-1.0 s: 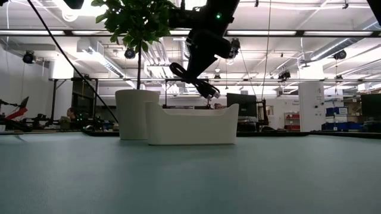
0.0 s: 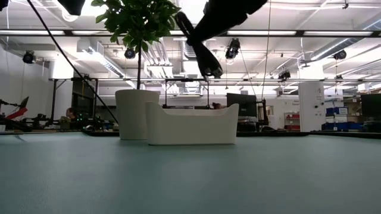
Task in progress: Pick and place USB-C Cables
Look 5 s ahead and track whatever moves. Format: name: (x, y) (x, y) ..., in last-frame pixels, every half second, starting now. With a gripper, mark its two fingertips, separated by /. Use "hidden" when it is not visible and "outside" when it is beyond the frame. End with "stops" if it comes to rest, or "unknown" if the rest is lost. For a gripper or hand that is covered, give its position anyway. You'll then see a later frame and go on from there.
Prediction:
black coiled USB-C cable: (199, 47) (201, 39) (208, 12) (208, 12) (208, 12) (205, 16) (198, 27) (190, 37) (191, 65) (195, 97) hidden
robot's left gripper: outside outside outside (185, 7)/outside (199, 14)/outside (204, 19)/(209, 11) (202, 16)/(203, 13) (183, 44)/(184, 44) (189, 62)/(190, 61) (188, 96)/(189, 96) (186, 101)/(190, 103)
robot's right gripper: (190, 42)/(189, 42) (192, 33)/(192, 35) outside outside outside outside outside outside/(241, 3) outside/(251, 6) (255, 4)/(251, 16) (255, 6)/(251, 18)

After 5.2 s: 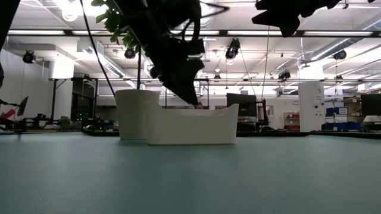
robot's left gripper: (186, 97)/(190, 99) (159, 29)/(155, 26) (116, 14)/(116, 14) (96, 30)/(96, 30) (87, 47)/(87, 47) (88, 53)/(88, 53) stops
robot's right gripper: (255, 6)/(251, 19) (274, 13)/(263, 22) (284, 15)/(277, 22) (287, 14)/(285, 16) (297, 25)/(297, 25) (309, 9)/(309, 9) (324, 10)/(324, 10) (296, 40)/(296, 40) stops

